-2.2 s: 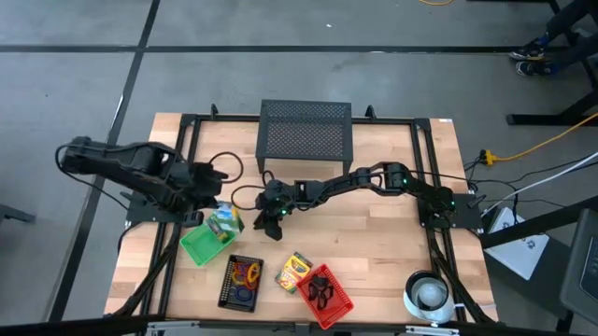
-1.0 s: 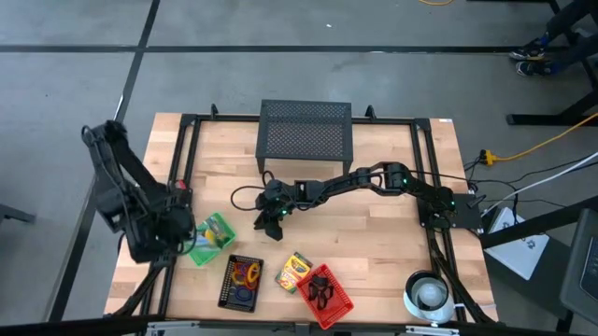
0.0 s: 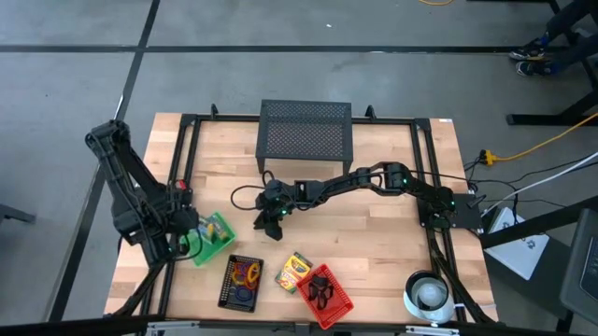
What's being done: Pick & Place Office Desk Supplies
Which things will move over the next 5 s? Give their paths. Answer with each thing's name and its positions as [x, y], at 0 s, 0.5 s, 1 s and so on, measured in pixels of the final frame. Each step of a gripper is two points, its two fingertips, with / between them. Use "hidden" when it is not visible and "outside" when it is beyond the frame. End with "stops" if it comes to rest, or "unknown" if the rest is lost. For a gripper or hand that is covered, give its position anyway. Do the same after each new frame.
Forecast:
yellow and green crayon box: [203, 233] [211, 229] [213, 227] [215, 226] stops
robot's left gripper: [196, 222]/[196, 222] [206, 221]/[206, 221] [210, 224]/[210, 224] [214, 222]/[213, 230] [202, 246]/[202, 250] [203, 254]/[203, 254] [200, 246]/[200, 246] [208, 243]/[208, 243] [210, 241]/[210, 241] stops
robot's right gripper: [255, 227]/[255, 223] [254, 227]/[254, 223] [254, 227]/[254, 223] [254, 227]/[254, 223] [254, 227]/[254, 223] [254, 227]/[254, 223] [252, 229]/[252, 225] [245, 219]/[245, 217] [243, 215]/[243, 215] [242, 218]/[242, 218] [241, 225]/[241, 225]

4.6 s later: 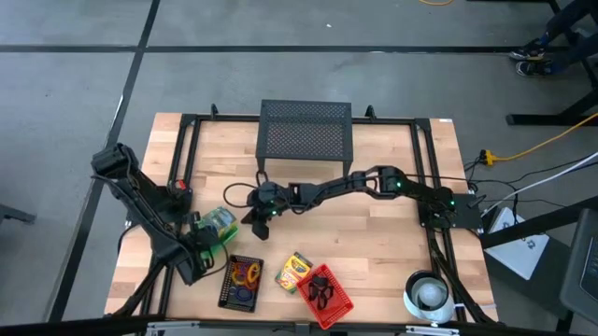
black perforated metal stand: [305, 133] [305, 133] [305, 133] [305, 133] [305, 133] [305, 133] [305, 133] [312, 123] [309, 141] [307, 146] [307, 146]
robot's left gripper: [210, 238]/[210, 238] [214, 235]/[214, 235] [218, 228]/[218, 228] [219, 233]/[219, 233] [231, 254]/[231, 256] [256, 250]/[256, 256] [277, 257]/[277, 257] [289, 262]/[289, 262] [286, 266]/[286, 266] stops
robot's right gripper: [242, 221]/[242, 221] [241, 226]/[241, 226] [242, 228]/[242, 228] [244, 225]/[244, 225] [246, 215]/[246, 215] [249, 206]/[249, 204] [252, 198]/[253, 196] [261, 179]/[261, 178] [256, 185]/[256, 184] [256, 186]/[256, 185] [253, 202]/[252, 200]

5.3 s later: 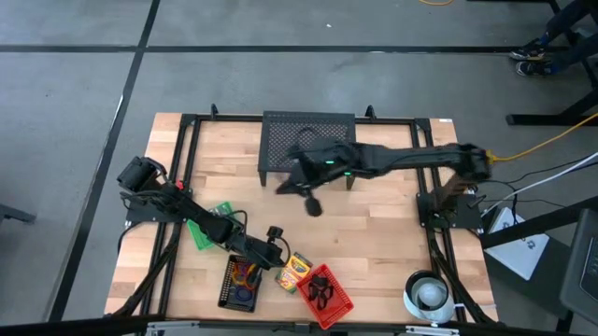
yellow and green crayon box: [293, 273] [293, 273] [293, 273] [293, 273] [293, 271] [292, 267] [290, 264] [290, 262] [276, 255] stops
robot's left gripper: [285, 265]/[285, 266] [286, 265]/[286, 265] [290, 262]/[290, 263] [295, 262]/[295, 262] [292, 264]/[292, 264] [291, 252]/[291, 252] [290, 251]/[290, 251] [285, 249]/[285, 249] [277, 245]/[277, 245] [278, 243]/[278, 243] [274, 232]/[274, 232]
robot's right gripper: [274, 192]/[274, 191] [338, 174]/[338, 172] [342, 197]/[342, 196] [344, 214]/[344, 212] [348, 226]/[347, 224] stops

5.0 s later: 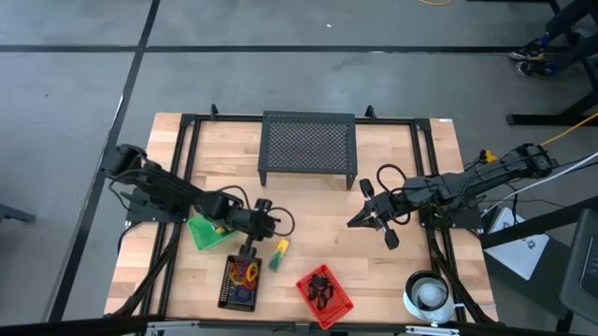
robot's left gripper: [274, 232]/[274, 232] [282, 225]/[281, 229] [286, 226]/[287, 237] [282, 221]/[286, 232] [288, 232]/[293, 243] [284, 227]/[292, 236] [287, 222]/[295, 231] [287, 223]/[295, 231] [294, 225]/[301, 235] [286, 220]/[294, 229] [279, 231]/[288, 240]
robot's right gripper: [348, 226]/[347, 225] [350, 229]/[349, 228] [351, 229]/[350, 227] [339, 233]/[338, 232] [331, 230]/[331, 228] [333, 232]/[332, 230] stops

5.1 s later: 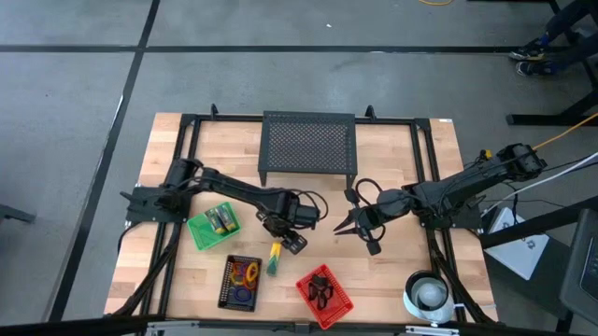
yellow and green crayon box: [274, 259] [273, 259] [274, 257] [274, 254] [272, 242] [274, 239] [243, 239] [245, 239] [265, 243] [277, 262] [230, 270]
robot's left gripper: [278, 233]/[287, 241] [277, 238]/[284, 245] [283, 238]/[287, 242] [285, 237]/[285, 238] [290, 227]/[290, 227] [280, 223]/[280, 223] [250, 225]/[250, 225] [249, 231]/[249, 231] [271, 228]/[271, 228] [288, 257]/[288, 257] [243, 266]/[243, 266]
robot's right gripper: [335, 234]/[334, 231] [335, 234]/[334, 231] [335, 234]/[334, 231] [335, 234]/[334, 231] [335, 234]/[334, 231] [335, 234]/[334, 231] [335, 234]/[334, 231] [335, 234]/[334, 231] [332, 224]/[332, 221] [331, 224]/[331, 221] [329, 214]/[329, 211]

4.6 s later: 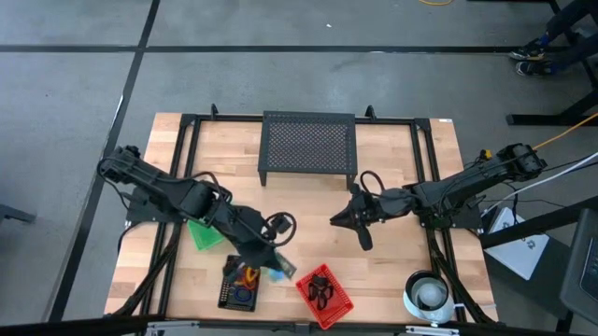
yellow and green crayon box: [278, 266] [218, 271] [192, 254] [200, 247] [215, 243] [219, 240] [221, 237] [225, 227] [231, 222] [239, 222] [242, 218]
robot's left gripper: [284, 262]/[284, 262] [228, 266]/[228, 266] [194, 247]/[194, 247] [190, 234]/[190, 234] [213, 236]/[213, 236] [214, 234]/[214, 234] [215, 231]/[215, 231] [217, 224]/[217, 224] [225, 219]/[225, 219] [234, 219]/[234, 219] [234, 213]/[234, 213]
robot's right gripper: [331, 224]/[330, 221] [329, 211]/[329, 209] [327, 204]/[328, 202] [324, 208]/[325, 205] [322, 209]/[322, 207] [286, 233]/[286, 229] [245, 248]/[246, 230] [238, 235]/[243, 217] [237, 231]/[242, 214] [238, 224]/[244, 209] [241, 227]/[247, 214]

